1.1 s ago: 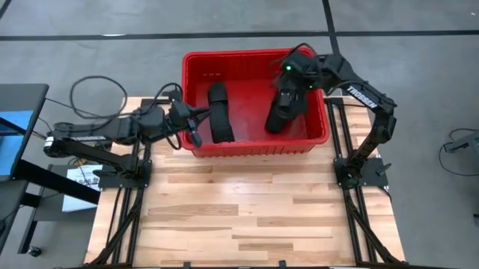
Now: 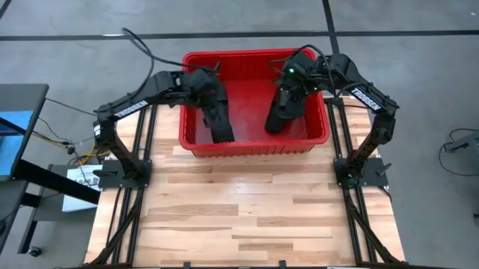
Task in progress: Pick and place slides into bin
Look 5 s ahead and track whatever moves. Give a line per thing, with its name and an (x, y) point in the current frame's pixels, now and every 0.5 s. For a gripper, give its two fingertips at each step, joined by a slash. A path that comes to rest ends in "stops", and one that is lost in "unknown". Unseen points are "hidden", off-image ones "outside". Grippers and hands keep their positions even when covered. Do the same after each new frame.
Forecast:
robot's left gripper: (216, 102)/(216, 103) (218, 102)/(219, 103) (222, 91)/(223, 91) (203, 112)/(203, 113) (187, 137)/(187, 137) (193, 151)/(193, 151) (188, 159)/(188, 160) (177, 158)/(177, 158) (176, 154)/(176, 154) (185, 160)/(184, 161) (185, 167)/(185, 167)
robot's right gripper: (288, 96)/(290, 90) (285, 102)/(286, 95) (282, 88)/(284, 81) (284, 102)/(286, 95) (280, 133)/(281, 126) (276, 146)/(278, 140) (277, 161)/(278, 155) (284, 158)/(284, 152) (294, 155)/(294, 151) (295, 157)/(295, 154) (294, 159)/(294, 156)

